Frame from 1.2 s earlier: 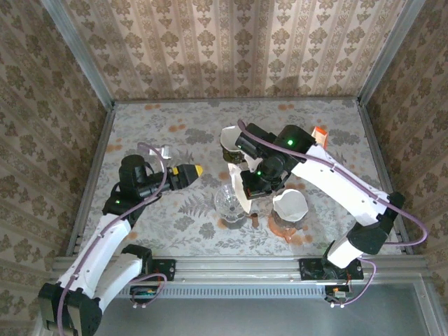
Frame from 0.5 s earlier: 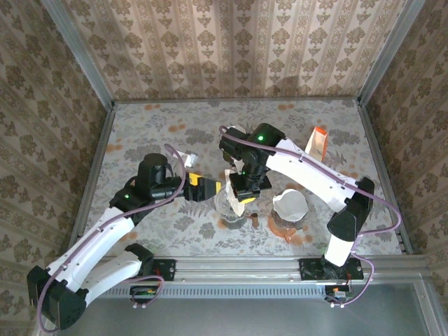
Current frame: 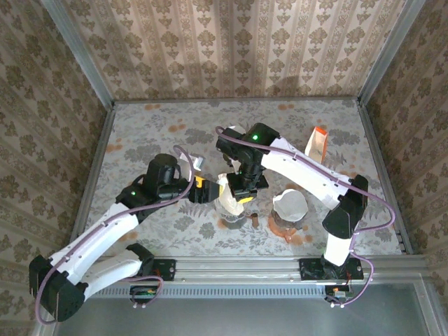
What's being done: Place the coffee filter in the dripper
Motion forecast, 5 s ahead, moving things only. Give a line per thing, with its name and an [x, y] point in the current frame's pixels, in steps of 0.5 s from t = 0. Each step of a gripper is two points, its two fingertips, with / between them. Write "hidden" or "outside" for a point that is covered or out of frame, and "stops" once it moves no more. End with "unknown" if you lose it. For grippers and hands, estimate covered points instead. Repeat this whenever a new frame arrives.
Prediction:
robot's left gripper: [209, 183]/[221, 188] [211, 185]/[220, 188] [211, 186]/[221, 189] [211, 186]/[222, 189] [211, 188]/[220, 191] [212, 191]/[222, 195] [213, 196]/[221, 199] stops
robot's right gripper: [241, 201]/[242, 201] [240, 198]/[245, 197] [238, 189]/[251, 185] [240, 189]/[240, 188] [242, 190]/[242, 190] [242, 189]/[243, 189] [234, 190]/[250, 182] [234, 195]/[250, 187] [234, 199]/[249, 191] [234, 190]/[251, 183] [246, 173]/[266, 167]

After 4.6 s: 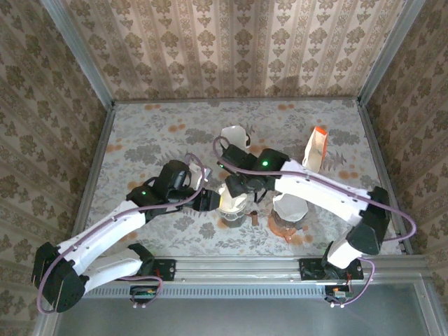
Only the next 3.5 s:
robot's left gripper: [214, 198]/[221, 201] [212, 197]/[223, 201] [204, 181]/[221, 188] [155, 151]/[180, 148] [134, 159]/[159, 155] [132, 166]/[156, 164] [130, 160]/[155, 158] [130, 160]/[155, 158]
robot's right gripper: [235, 186]/[253, 179] [248, 171]/[268, 166] [261, 165]/[287, 159] [296, 163]/[327, 166] [304, 161]/[336, 167] [310, 161]/[341, 168] [323, 151]/[352, 160] [317, 155]/[342, 161]

